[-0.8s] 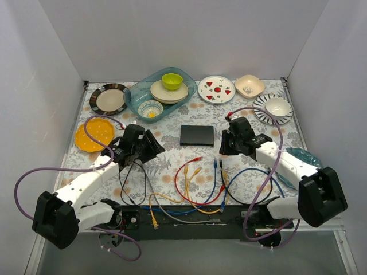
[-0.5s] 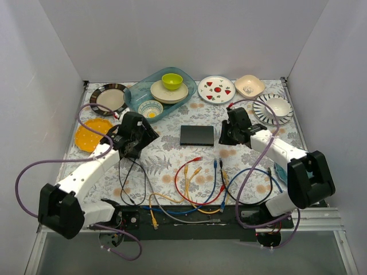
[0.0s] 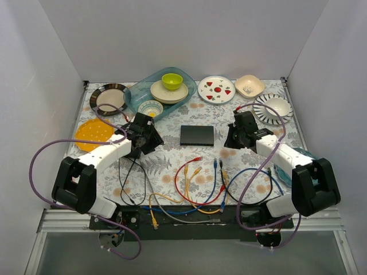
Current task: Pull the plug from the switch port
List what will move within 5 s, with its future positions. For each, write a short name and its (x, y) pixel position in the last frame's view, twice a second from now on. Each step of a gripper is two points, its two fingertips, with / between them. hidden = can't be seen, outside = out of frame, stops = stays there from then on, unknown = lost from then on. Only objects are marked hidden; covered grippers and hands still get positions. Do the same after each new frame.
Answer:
red network cable: (196, 184) (196, 184) (196, 184) (170, 183) (132, 180) (112, 180) (112, 179) (112, 179) (107, 180) (103, 180) (102, 180)
black network cable: (245, 188) (245, 188) (245, 188) (219, 183) (179, 176) (155, 171) (157, 171) (154, 170) (153, 161) (154, 156) (154, 156)
blue network cable: (251, 183) (251, 183) (251, 183) (223, 176) (182, 166) (161, 162) (161, 162) (161, 162) (158, 161) stops
blue network cable: (191, 198) (191, 198) (191, 198) (170, 199) (145, 196) (138, 190) (138, 190) (138, 190) (131, 189) (127, 188) (127, 188)
yellow network cable: (169, 198) (169, 198) (169, 198) (154, 198) (136, 197) (127, 194) (127, 194) (127, 194) (123, 193) stops
yellow network cable: (206, 192) (206, 192) (206, 192) (184, 191) (151, 188) (135, 185) (135, 185) (135, 185) (126, 186) (122, 187) (122, 187)
gray network cable: (169, 203) (169, 203) (169, 203) (168, 203) (163, 202) (151, 199) (151, 199) (151, 199) (147, 200) stops
black power adapter: (135, 147) (135, 147) (135, 147) (135, 147) (133, 145) (124, 142) stops
robot's left gripper: (154, 149)/(163, 144) (170, 157)/(179, 154) (225, 176)/(234, 181) (229, 188)/(235, 190) (157, 177)/(161, 175) (126, 162)/(128, 159) (180, 160)/(183, 159) (170, 184)/(172, 183) (142, 180)/(143, 178) (145, 137)/(147, 135) (175, 133)/(176, 132)
robot's right gripper: (225, 145)/(225, 145) (230, 151)/(231, 151) (238, 139)/(243, 140) (246, 142)/(251, 144) (246, 150)/(250, 152) (243, 149)/(248, 151) (241, 147)/(245, 149) (238, 148)/(243, 150) (238, 149)/(243, 150) (233, 147)/(238, 148) (231, 137)/(231, 137)

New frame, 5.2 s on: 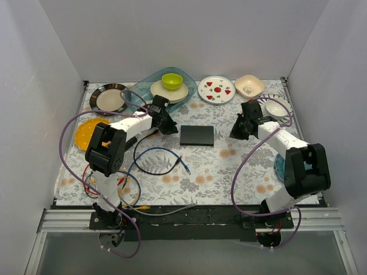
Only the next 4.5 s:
black network switch: (197, 135) (199, 135) (199, 135) (198, 137) (197, 139) (198, 151) (198, 154) stops
black network cable: (154, 156) (152, 159) (149, 165) stops
blue network cable: (157, 160) (148, 170) (146, 181) stops
clear blue plastic tub: (161, 95) (161, 95) (161, 95) (160, 95) (160, 96) (154, 102) (153, 103) (154, 103) stops
lime green bowl: (172, 81) (172, 81) (172, 81) (172, 82) (172, 82) (162, 88) (159, 89) (159, 88) (159, 87) (159, 85)
stacked cream plates: (169, 92) (169, 92) (169, 92) (169, 93) (169, 93) (162, 99) (160, 100) (160, 99) (161, 98) (161, 95)
small blue and yellow patterned bowl: (150, 109) (150, 109) (150, 109) (150, 110) (150, 111) (151, 120) (151, 122) (152, 121) (153, 119) (154, 117)
robot's left gripper: (177, 132)/(178, 131) (156, 158)/(157, 157) (140, 144)/(141, 143) (173, 136)/(174, 135) (179, 136)/(180, 135) (180, 152)/(181, 151) (177, 148)/(181, 146) (165, 142)/(167, 141) (155, 142)/(156, 141) (160, 134)/(162, 133)
robot's right gripper: (231, 136)/(231, 136) (232, 142)/(232, 142) (230, 136)/(230, 136) (224, 138)/(224, 138) (214, 137)/(214, 137) (216, 153)/(216, 153) (217, 155)/(217, 155) (218, 154)/(218, 154) stops

